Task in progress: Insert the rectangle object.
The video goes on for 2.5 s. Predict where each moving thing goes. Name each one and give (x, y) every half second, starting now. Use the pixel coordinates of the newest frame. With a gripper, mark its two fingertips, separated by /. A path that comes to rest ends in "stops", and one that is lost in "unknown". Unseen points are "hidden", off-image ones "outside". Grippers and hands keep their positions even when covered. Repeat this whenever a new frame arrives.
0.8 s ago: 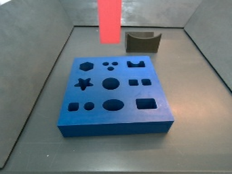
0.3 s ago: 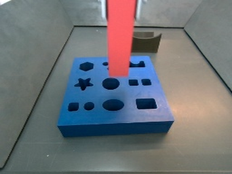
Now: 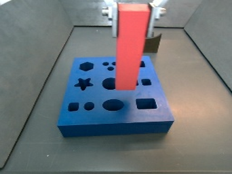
red rectangular peg: (130, 48) (137, 60) (148, 70) (159, 73) (156, 83) (150, 94)
robot gripper: (115, 37)/(149, 37) (124, 52)/(159, 53) (136, 63)/(170, 64) (148, 66)/(181, 67) (147, 75)/(176, 75) (142, 85)/(169, 85)

